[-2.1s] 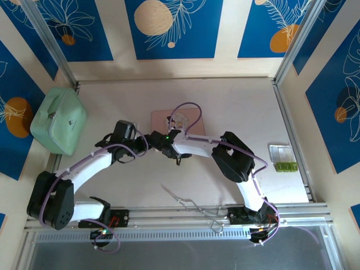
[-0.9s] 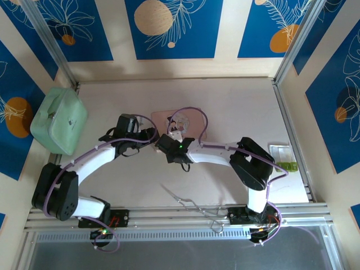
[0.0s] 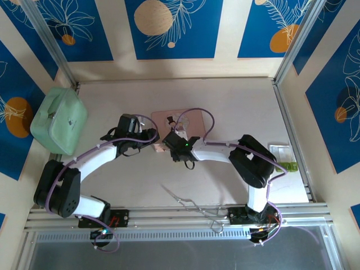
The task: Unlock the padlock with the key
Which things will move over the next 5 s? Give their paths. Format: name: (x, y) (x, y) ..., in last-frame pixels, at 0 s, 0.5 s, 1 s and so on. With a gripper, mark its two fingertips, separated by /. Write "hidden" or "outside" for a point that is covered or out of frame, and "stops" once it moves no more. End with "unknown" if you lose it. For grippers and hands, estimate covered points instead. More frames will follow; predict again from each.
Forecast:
robot's right gripper: (177, 155)/(181, 154) (180, 156)/(183, 155) (174, 157)/(183, 154) (187, 153)/(190, 153) (185, 154)/(187, 154) (180, 153)/(182, 153) (179, 154)/(183, 154) (173, 156)/(181, 155) (178, 156)/(181, 155) (182, 156)/(185, 155) (177, 157)/(185, 155)

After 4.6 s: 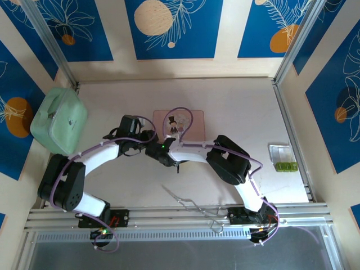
silver keys on a ring: hidden hidden (183, 157) (181, 157) (175, 155) (169, 153) (169, 152) (170, 151) (170, 151) hidden hidden
robot's right gripper: (181, 156)/(185, 155) (177, 157)/(186, 154) (190, 152)/(192, 152) (186, 153)/(187, 153) (180, 154)/(181, 153) (176, 151)/(176, 151) (172, 148)/(183, 146) (176, 154)/(186, 153) (173, 155)/(183, 155) (168, 152)/(178, 151) (171, 151)/(180, 151)

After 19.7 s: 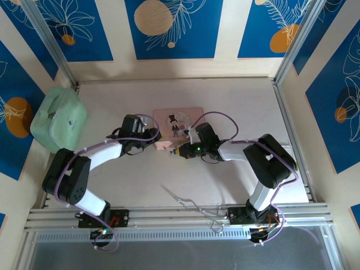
small blue padlock: (176, 151) (176, 151) (177, 150) (180, 149) (186, 153) (188, 160) (182, 170) (178, 178) (179, 179) stops
silver keys on a ring: (171, 153) (171, 153) (171, 152) (175, 150) (181, 154) (183, 162) (177, 172) (174, 180) (175, 178) stops
robot's left gripper: (155, 139)/(161, 135) (155, 139)/(161, 135) (155, 139)/(161, 135) (155, 139)/(160, 135) (155, 139)/(161, 135) (149, 143)/(160, 137) (146, 134)/(156, 130) (144, 140)/(155, 137) (144, 142)/(154, 139) (142, 141)/(152, 137) (102, 128)/(122, 125)
robot's right gripper: (177, 153)/(178, 153) (177, 153)/(177, 153) (178, 152)/(178, 152) (180, 152)/(180, 152) (187, 153)/(187, 153) (188, 159)/(188, 159) (184, 174)/(184, 174) (178, 178)/(178, 178) (179, 180)/(182, 181) (183, 169)/(192, 168) (210, 149)/(226, 150)

